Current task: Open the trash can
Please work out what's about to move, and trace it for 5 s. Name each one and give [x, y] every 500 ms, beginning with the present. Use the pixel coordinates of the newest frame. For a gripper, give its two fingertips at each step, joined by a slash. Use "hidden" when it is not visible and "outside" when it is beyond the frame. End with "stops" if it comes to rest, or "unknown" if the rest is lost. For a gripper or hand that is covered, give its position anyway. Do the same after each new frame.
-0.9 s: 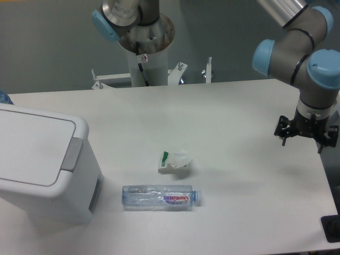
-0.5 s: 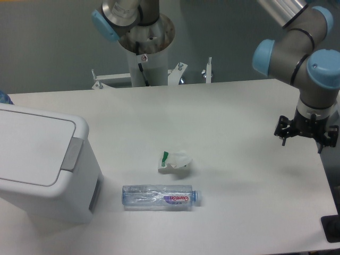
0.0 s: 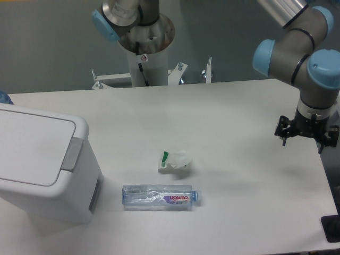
gripper: [319, 149]/[286, 142] [320, 147]/[285, 141] [298, 158]/[260, 155] [262, 165]/[221, 164] [211, 166]/[168, 164] [151, 159]/[107, 154] [128, 156]/[86, 150] [118, 160]/[76, 154] [115, 164]/[74, 157] [115, 162]/[73, 155] [122, 163]/[81, 158]

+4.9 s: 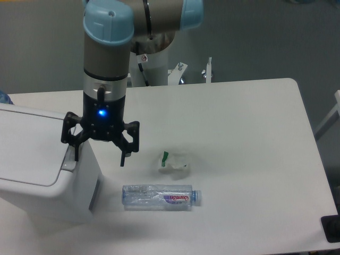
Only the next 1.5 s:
gripper: [123, 162]/[82, 158] [122, 162]/[81, 158] [122, 163]/[80, 158] [196, 160]/[155, 162]

